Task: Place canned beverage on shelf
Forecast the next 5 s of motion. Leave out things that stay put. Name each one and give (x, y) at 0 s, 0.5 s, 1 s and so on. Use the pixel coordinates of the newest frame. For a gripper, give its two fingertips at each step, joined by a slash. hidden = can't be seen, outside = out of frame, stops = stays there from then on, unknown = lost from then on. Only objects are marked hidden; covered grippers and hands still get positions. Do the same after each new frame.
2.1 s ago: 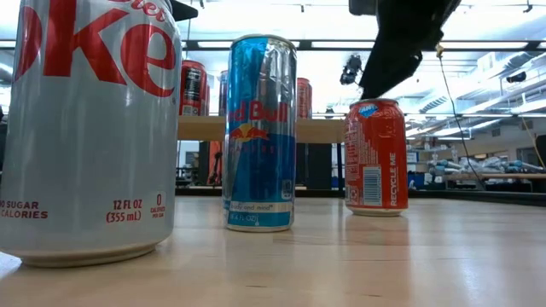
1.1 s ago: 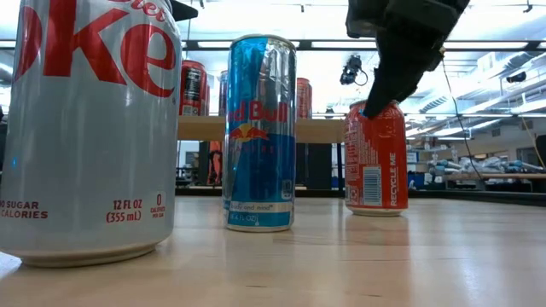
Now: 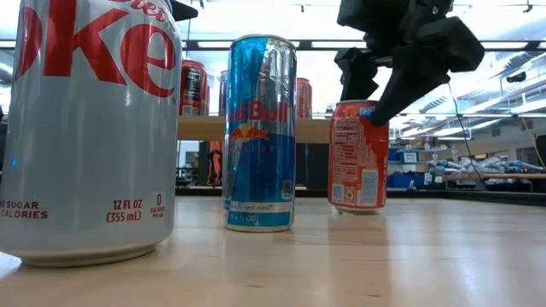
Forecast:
red soda can: (358, 157) (362, 159) (362, 159) (355, 152) (337, 132) (316, 93) (304, 86) (301, 87) (303, 92) stops
robot's right gripper: (372, 128)/(340, 123) (369, 130)/(341, 126) (349, 123)/(354, 135) (347, 131)/(355, 139) (329, 101)/(331, 114) (304, 40)/(308, 56) (295, 49)/(303, 62) (294, 69)/(302, 81) (298, 73)/(306, 83) (307, 79)/(314, 88) (318, 89)/(326, 93)

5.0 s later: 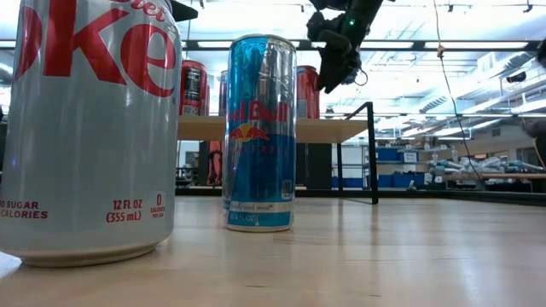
robot's left gripper: (200, 17)/outside (200, 18)/outside (200, 19)/outside (200, 20)/outside (200, 20)/outside (199, 22)/outside (200, 13)/outside (198, 3)/outside stops
robot's right gripper: (318, 89)/(326, 93) (322, 96)/(326, 100) (311, 97)/(310, 102) (307, 95)/(312, 101) (306, 97)/(319, 100) (309, 51)/(318, 56) (278, 33)/(288, 44) (274, 52)/(287, 56) (283, 67)/(297, 68) (288, 70)/(302, 71) (288, 39)/(302, 44)

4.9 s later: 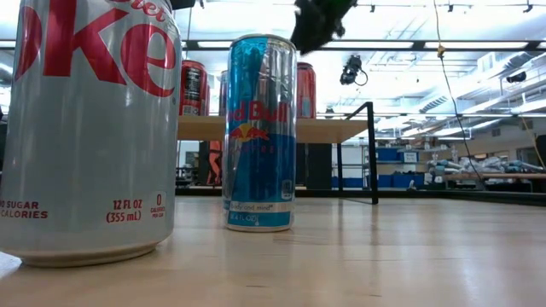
robot's left gripper: (197, 7)/outside (196, 12)/outside (197, 15)/outside (198, 14)/outside (199, 13)/outside (199, 14)/outside (205, 14)/outside (218, 41)/(206, 1) (227, 94)/(222, 67) (243, 119)/(256, 95) (242, 125)/(251, 99)
robot's right gripper: (289, 52)/(302, 55) (290, 12)/(301, 29) outside outside/(299, 29) outside/(263, 40) (248, 31)/(251, 64) (262, 65)/(260, 90) (298, 117)/(291, 117) (307, 116)/(302, 120) (294, 131)/(298, 137) (284, 132)/(289, 135)

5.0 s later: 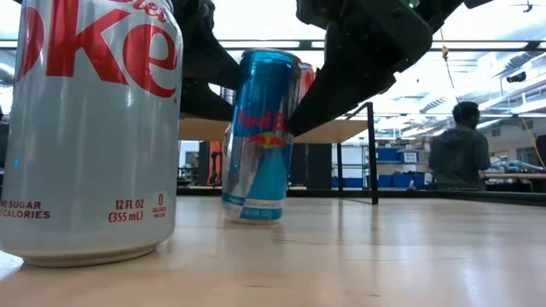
blue and silver Red Bull can: (262, 136) (232, 185) (235, 187) (238, 189) (241, 191) (250, 136) (259, 82) (269, 27) (279, 25) (289, 22) (307, 23)
robot's left gripper: (242, 125)/(251, 99) (229, 139)/(235, 120) (242, 116)/(217, 114) (242, 162)/(203, 154) (222, 208)/(182, 211) (227, 175)/(209, 181) (241, 101)/(246, 117) (236, 57)/(253, 72) (246, 41)/(266, 56) (250, 43)/(270, 57) (290, 56)/(307, 59)
robot's right gripper: (284, 132)/(289, 135) (281, 139)/(287, 140) (319, 114)/(316, 123) (361, 148)/(349, 149) (357, 147)/(346, 151) (363, 81)/(352, 99) (341, 47)/(343, 64) (291, 15)/(305, 37) outside/(290, 20) outside/(286, 6) outside/(296, 12)

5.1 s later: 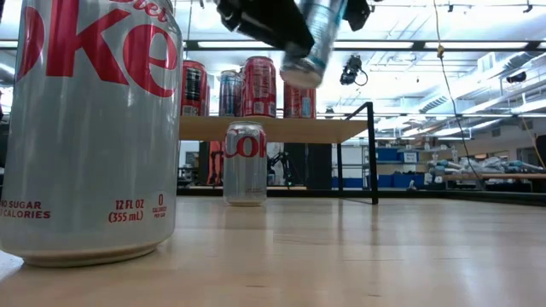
blue and silver Red Bull can: (317, 26) (351, 17) (347, 17) (339, 21) (291, 25) (241, 14) (209, 10) (216, 11) (219, 14) (221, 21) (219, 25)
robot's left gripper: (296, 56)/(311, 54) (315, 68)/(324, 41) (339, 82)/(349, 50) (332, 89)/(340, 70) (281, 78)/(283, 67) (233, 65)/(232, 53) (211, 62)/(210, 51) (214, 63)/(214, 53) (219, 61)/(221, 51) (218, 60)/(222, 45) (176, 25)/(169, 0)
robot's right gripper: outside/(301, 15) outside outside outside/(318, 4) outside/(326, 4) outside/(304, 4) outside outside/(223, 9) outside outside outside

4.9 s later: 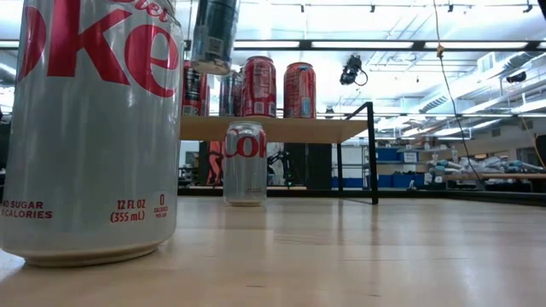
blue and silver Red Bull can: (218, 21) (224, 41) (228, 50) (223, 47) (217, 63) (215, 71) (216, 73) (220, 75) (223, 76) (230, 78) (229, 92)
robot's left gripper: (184, 34)/(178, 11) outside (173, 34)/(171, 16) (191, 79)/(195, 73) (191, 97)/(196, 97) (188, 98)/(194, 103) (189, 103)/(197, 107) (192, 102)/(199, 104) (192, 102)/(199, 104) (192, 101)/(200, 103) (195, 99)/(202, 100)
robot's right gripper: outside (213, 5)/(218, 20) (219, 13)/(221, 26) (216, 7)/(219, 22) (209, 19)/(214, 30) (206, 44)/(212, 49) (208, 49)/(215, 51) (212, 54)/(221, 57) (214, 58)/(223, 58) (213, 58)/(222, 58) (216, 61)/(221, 62)

